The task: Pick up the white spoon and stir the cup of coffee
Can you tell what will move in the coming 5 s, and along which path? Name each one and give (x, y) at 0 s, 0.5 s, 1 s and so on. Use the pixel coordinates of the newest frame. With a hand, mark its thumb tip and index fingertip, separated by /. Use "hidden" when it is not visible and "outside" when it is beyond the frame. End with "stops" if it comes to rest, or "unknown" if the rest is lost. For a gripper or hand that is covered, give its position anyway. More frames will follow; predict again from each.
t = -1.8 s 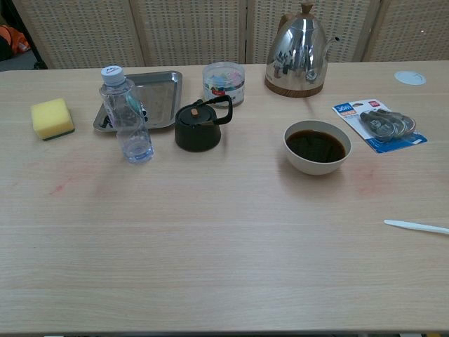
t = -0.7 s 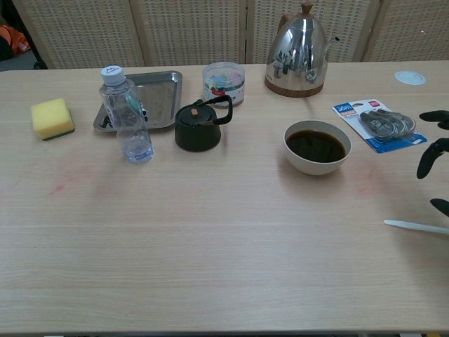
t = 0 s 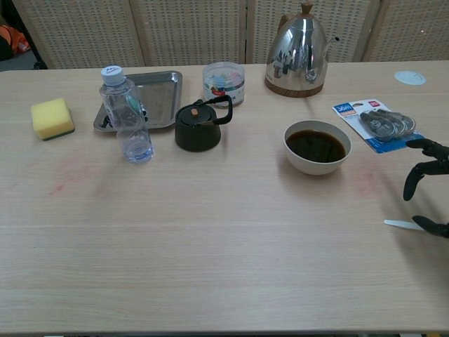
white plastic spoon: (427, 227) (427, 227) (427, 227) (427, 227) (427, 227) (427, 225) (427, 222) (427, 180) (387, 112) (336, 76) (314, 100)
right robot hand: (413, 218)/(406, 199) (401, 221)/(396, 208) (399, 224)/(394, 213) (397, 224)/(392, 216) (395, 226)/(390, 217) (395, 228)/(391, 221) (396, 227)/(393, 221) (395, 180)/(393, 173) (363, 89)/(359, 83) (315, 41)/(312, 35) (291, 69)/(290, 63)

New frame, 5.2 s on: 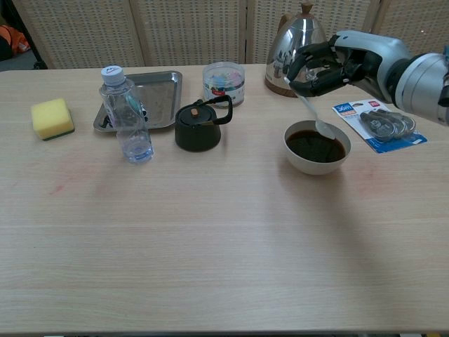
white plastic spoon: (314, 114) (304, 127) (307, 125) (319, 127) (307, 133) (301, 128) (316, 132) (312, 123) (322, 125) (319, 131) (316, 125)
right robot hand: (290, 84)/(289, 79) (283, 105)/(282, 100) (289, 100)/(289, 95) (306, 101)/(305, 97) (292, 110)/(291, 105) (287, 106)/(287, 100) (301, 108)/(300, 103) (302, 98)/(301, 93) (316, 98)/(315, 93) (311, 103)/(310, 98) (312, 99)/(311, 94)

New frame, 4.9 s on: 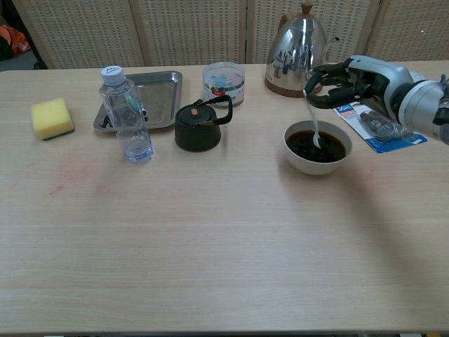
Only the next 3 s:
white plastic spoon: (314, 124) (325, 132) (310, 132) (327, 125) (319, 131) (318, 124) (314, 147)
right robot hand: (307, 98)/(307, 92) (328, 107)/(326, 102) (307, 107)/(306, 102) (328, 96)/(327, 92) (317, 103)/(316, 98) (317, 94)/(316, 89) (336, 101)/(330, 56)

